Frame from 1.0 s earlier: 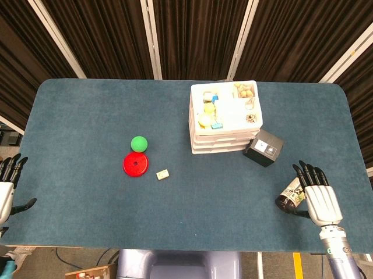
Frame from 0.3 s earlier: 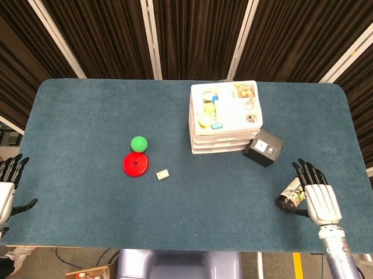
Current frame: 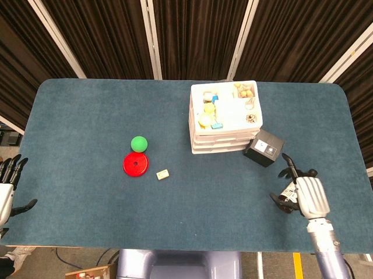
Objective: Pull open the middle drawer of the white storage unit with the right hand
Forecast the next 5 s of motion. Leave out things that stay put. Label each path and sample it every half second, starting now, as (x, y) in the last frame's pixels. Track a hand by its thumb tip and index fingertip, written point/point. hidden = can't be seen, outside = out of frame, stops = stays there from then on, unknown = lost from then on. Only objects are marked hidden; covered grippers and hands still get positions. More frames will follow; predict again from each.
white storage unit: (224, 117) (224, 117) (224, 117) (224, 118) (222, 118) (221, 119) (218, 121) (213, 128) (211, 131) stops
translucent middle drawer: (222, 124) (222, 124) (222, 124) (221, 125) (220, 125) (219, 126) (216, 128) (211, 135) (209, 138) stops
right robot hand: (270, 194)/(283, 153) (248, 185)/(258, 153) (216, 174)/(220, 147) (212, 164)/(217, 142) (210, 158)/(211, 140) (208, 156)/(208, 141) (205, 158)/(204, 144) (201, 169)/(197, 155) (200, 178)/(195, 162) (210, 171)/(205, 153) (215, 168)/(209, 153)

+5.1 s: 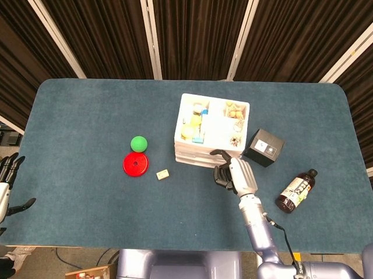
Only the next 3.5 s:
white storage unit: (211, 131) (211, 131) (211, 133) (210, 133) (210, 138) stops
translucent middle drawer: (209, 138) (209, 138) (209, 145) (207, 148) (207, 155) stops
right robot hand: (216, 168)/(210, 153) (218, 171)/(214, 153) (218, 171)/(214, 166) (217, 173)/(213, 169) (220, 180)/(215, 177) (222, 186)/(217, 184) (230, 182)/(224, 177) (264, 186)/(265, 163)

